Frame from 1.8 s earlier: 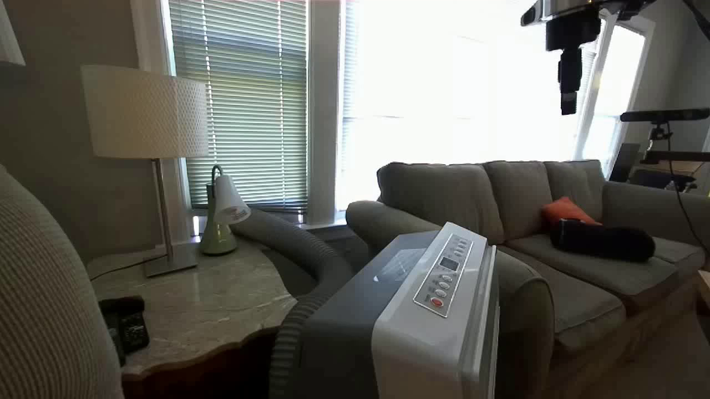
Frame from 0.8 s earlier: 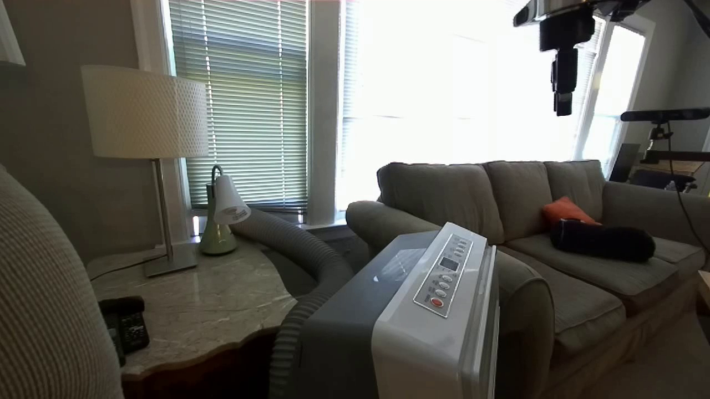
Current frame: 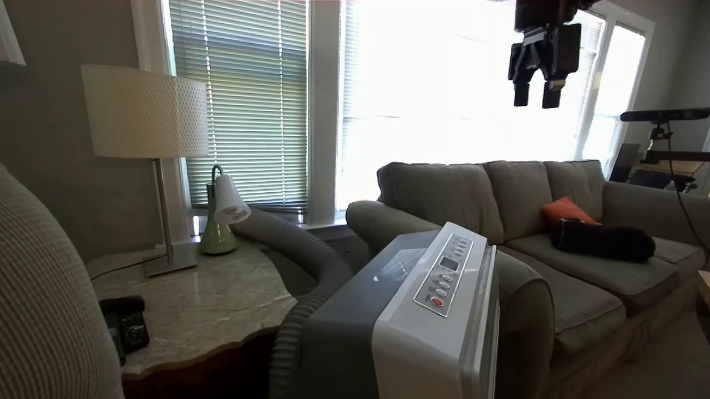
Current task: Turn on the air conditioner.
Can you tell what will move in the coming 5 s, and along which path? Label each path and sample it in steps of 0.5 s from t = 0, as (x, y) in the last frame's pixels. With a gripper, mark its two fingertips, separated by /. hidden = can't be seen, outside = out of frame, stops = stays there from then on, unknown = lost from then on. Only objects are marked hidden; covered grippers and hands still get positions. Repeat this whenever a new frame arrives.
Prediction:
gripper: (521, 106)/(548, 108) (520, 106)/(548, 108) (520, 106)/(548, 108) (521, 106)/(548, 107) (531, 102)/(563, 104) (525, 126)/(555, 132) (486, 159)/(507, 168) (475, 169)/(496, 180) (475, 171)/(495, 182) (468, 191)/(488, 206) (466, 224)/(477, 234)

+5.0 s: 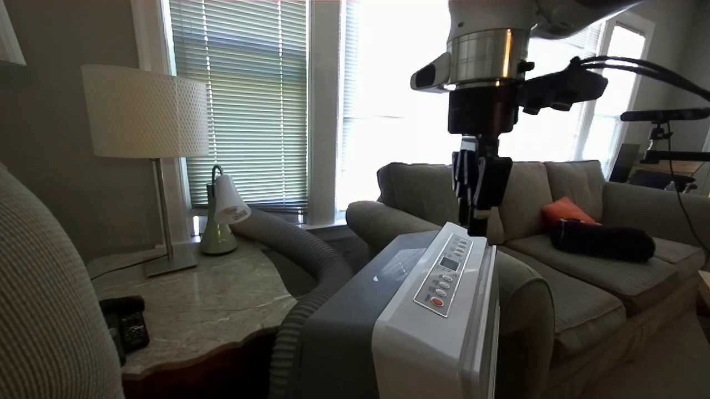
gripper: (466, 224)/(477, 234) (467, 245)/(468, 245) (465, 259)/(465, 259) (459, 270)/(459, 270) (460, 288)/(460, 288) (460, 293)/(460, 294) (457, 290)/(457, 290) (455, 294)/(455, 294) (452, 296)/(452, 296) (446, 295)/(446, 296) (444, 300)/(444, 300)

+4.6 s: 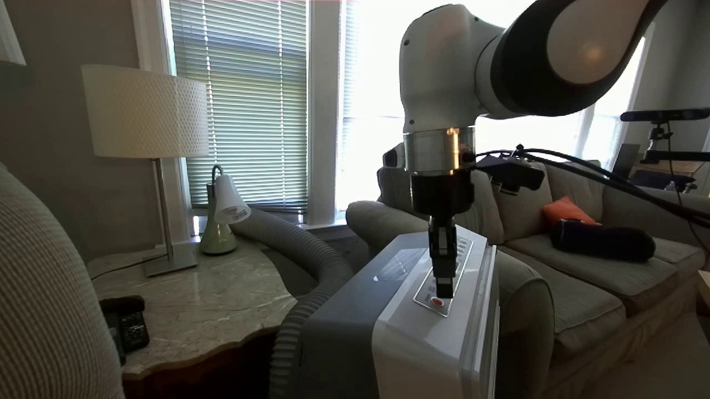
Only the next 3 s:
gripper: (445, 295)/(445, 296) (445, 300)/(445, 300) (445, 300)/(445, 301) (443, 290)/(443, 291) (469, 239)/(473, 252) (518, 186)/(536, 203) (550, 160)/(567, 175)

